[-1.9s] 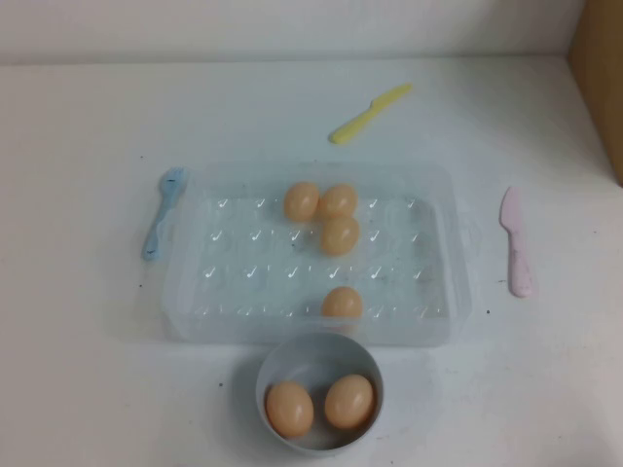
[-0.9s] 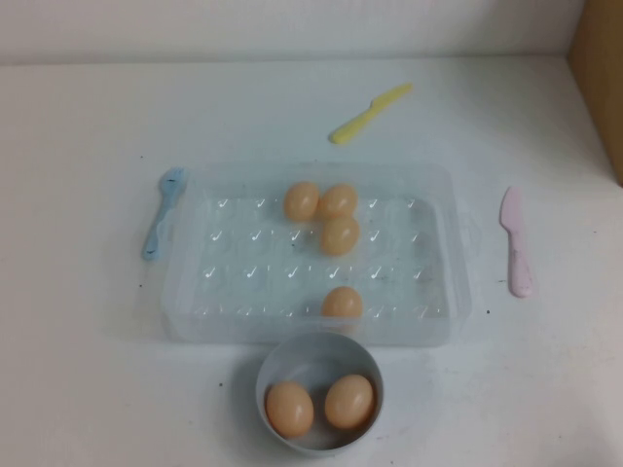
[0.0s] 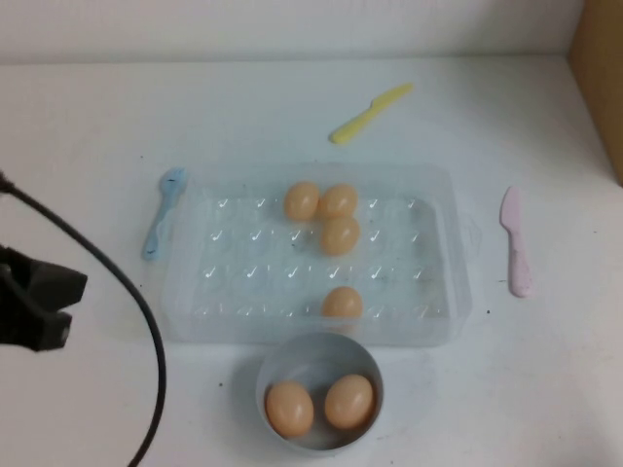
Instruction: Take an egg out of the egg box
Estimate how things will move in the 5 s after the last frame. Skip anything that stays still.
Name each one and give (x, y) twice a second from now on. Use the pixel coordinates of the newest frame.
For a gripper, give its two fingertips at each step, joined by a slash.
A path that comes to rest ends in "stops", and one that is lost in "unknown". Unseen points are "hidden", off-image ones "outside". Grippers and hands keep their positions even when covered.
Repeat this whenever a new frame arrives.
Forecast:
brown egg: (342, 307) (342, 307) (342, 307) (342, 307) (342, 307) (342, 307) (341, 307) (341, 307) (339, 307) (335, 290) (329, 255)
robot's left gripper: (75, 286)/(75, 286) (199, 236)/(199, 236) (281, 225)/(281, 225) (310, 241)/(341, 266) (346, 272)/(378, 302) (336, 278)/(369, 307) (323, 278)/(357, 298) (328, 290)/(362, 308) (328, 295)/(358, 313) (327, 287)/(351, 303) (317, 218)/(342, 239)

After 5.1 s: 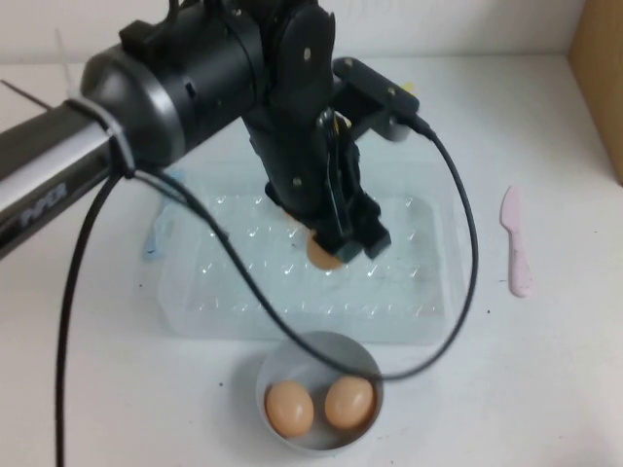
brown egg: (328, 248) hidden hidden hidden (324, 367) stops
robot's left gripper: (323, 229)/(349, 252) (325, 346)/(348, 374) (319, 335)/(347, 369) (317, 316)/(328, 329) (235, 312)/(235, 313) (206, 304)/(207, 305) (120, 337)/(121, 337) outside outside stops

